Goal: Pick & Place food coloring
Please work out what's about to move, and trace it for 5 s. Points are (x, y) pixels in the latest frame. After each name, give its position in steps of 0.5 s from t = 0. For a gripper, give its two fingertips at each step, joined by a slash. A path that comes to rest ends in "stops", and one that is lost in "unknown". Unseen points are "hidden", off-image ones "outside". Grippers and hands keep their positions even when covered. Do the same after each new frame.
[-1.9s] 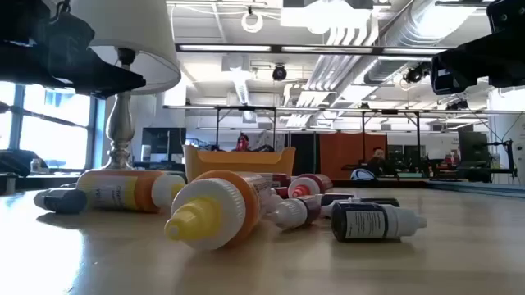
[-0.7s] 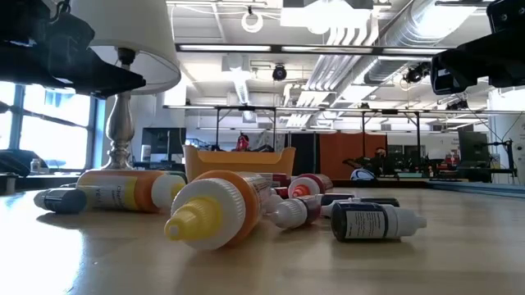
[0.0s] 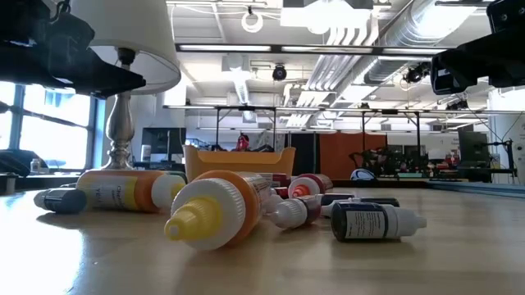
robot's right gripper: (464, 52)/(442, 59) (464, 52)/(442, 59) (464, 52)/(441, 59) (464, 52)/(441, 59) (464, 52)/(441, 59) (464, 52)/(442, 59) (464, 52)/(441, 59) (464, 52)/(442, 59) (464, 52)/(441, 59) (462, 53)/(440, 60) (446, 43)/(428, 50)

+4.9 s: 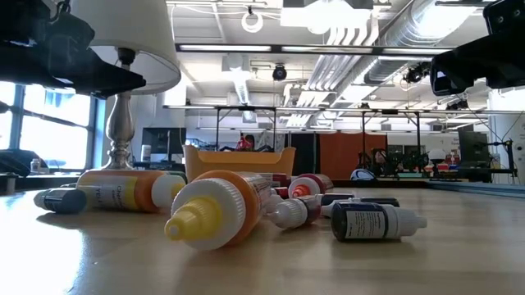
small red food coloring bottle: (275, 181) (275, 181) (275, 181) (275, 181) (275, 181) (275, 181) (273, 181) (269, 179) (264, 177) (257, 155) (258, 107)
robot's right gripper: (455, 55)/(435, 61) (429, 42)/(416, 47) (408, 42)/(403, 49) (402, 56)/(398, 65) (366, 23)/(362, 33) (302, 102)/(299, 105) (290, 170)/(288, 170) (295, 190)/(293, 188) (291, 201)/(289, 199) (281, 162)/(280, 162) (282, 85)/(282, 84)

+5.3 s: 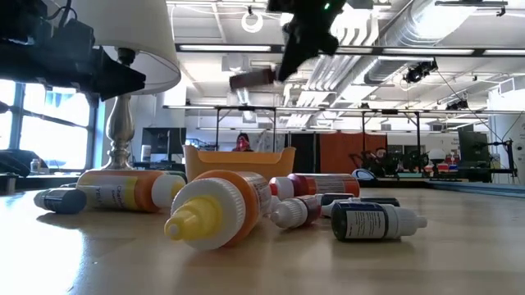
small red food coloring bottle: (258, 78) (262, 143) (276, 146) (276, 148) (272, 150) (269, 152) stops
robot's left gripper: (144, 87)/(145, 81) (144, 89)/(145, 82) (144, 89)/(145, 82) (144, 88)/(145, 82) (144, 88)/(145, 82) (144, 88)/(145, 82) (144, 88)/(145, 81) (143, 80)/(138, 69) (135, 15)/outside (177, 14)/(171, 0) (161, 10)/outside
robot's right gripper: (282, 86)/(280, 83) (285, 134)/(277, 129) (287, 138)/(276, 136) (286, 147)/(275, 144) (289, 146)/(275, 143) (285, 131)/(271, 125) (289, 81)/(281, 70) (261, 25)/(257, 37) (281, 35)/(270, 43) (285, 144)/(275, 143) (275, 103)/(266, 106)

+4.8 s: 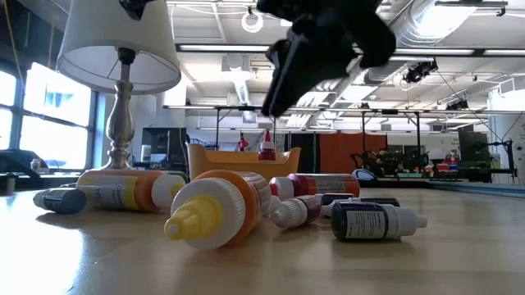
green food coloring bottle: (151, 182) (151, 182) (151, 182) (151, 182) (154, 179) (160, 162) (166, 146) (180, 122) (221, 79) (227, 78) (231, 79)
robot's left gripper: outside (143, 74)/(138, 62) (112, 141)/(111, 137) (104, 182)/(104, 185) (114, 181)/(112, 189) (116, 185)/(115, 193) (120, 191)/(120, 196) (160, 117)/(157, 120) (192, 74)/(189, 75) (203, 66)/(200, 66) (207, 62)/(204, 63)
robot's right gripper: (272, 113)/(263, 112) (270, 98)/(263, 103) (269, 99)/(263, 103) (269, 100)/(263, 104) (269, 100)/(262, 103) (269, 101)/(262, 103) (269, 101)/(262, 103) (224, 56)/(223, 65) (225, 63)/(226, 70) (234, 77)/(235, 80) (252, 83)/(249, 86)

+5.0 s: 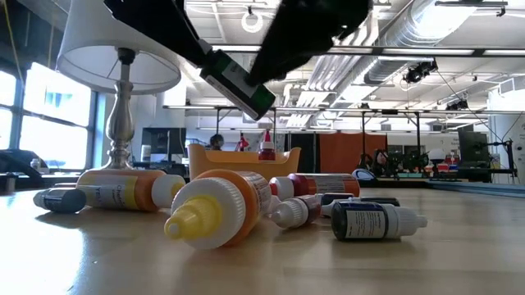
small red food coloring bottle: (267, 152) (267, 152) (267, 152) (268, 152) (270, 152) (271, 152) (271, 152) (271, 152) (252, 148) (242, 150) (236, 153)
green food coloring bottle: (231, 79) (243, 95) (233, 126) (229, 150) (232, 160) hidden hidden hidden hidden hidden (229, 129)
robot's left gripper: (207, 62)/(204, 63) (237, 87)/(237, 91) (214, 117)/(211, 120) (222, 145)/(217, 148) (231, 146)/(225, 152) (218, 153)/(214, 156) (216, 162)/(213, 168) (218, 169)/(217, 174) (218, 183)/(216, 187) (211, 162)/(208, 166) (217, 119)/(211, 125)
robot's right gripper: (252, 83)/(249, 86) (329, 39)/(325, 48) (345, 33)/(337, 42) (343, 32)/(335, 41) (339, 33)/(332, 40) (344, 32)/(337, 42) stops

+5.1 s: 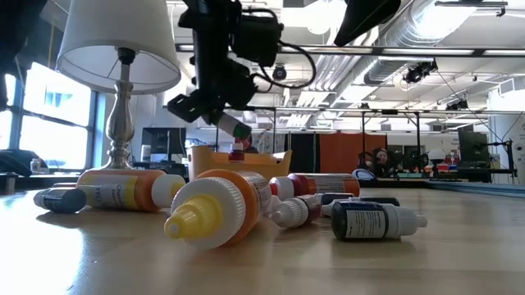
green food coloring bottle: (229, 124) (209, 133) hidden hidden (202, 151) stops
large red-orange food coloring bottle: (313, 187) (313, 187) (313, 187) (313, 187) (313, 187) (313, 187) (313, 187) (313, 187) (314, 187) (318, 187) (329, 188)
robot's left gripper: (216, 115)/(209, 121) (193, 125)/(183, 128) (200, 132)/(190, 135) (206, 132)/(190, 134) (210, 123)/(194, 126) (222, 110)/(209, 121) (162, 64)/(162, 72) (142, 65)/(141, 58) (140, 77)/(140, 72) stops
robot's right gripper: (344, 33)/(338, 43) (344, 33)/(338, 43) (337, 24)/(330, 35) (337, 24)/(329, 35) (337, 24)/(330, 35) (337, 24)/(330, 35) (340, 23)/(333, 35) (300, 40)/(295, 51) (266, 119)/(261, 124) (286, 198)/(277, 192) (299, 205)/(291, 200)

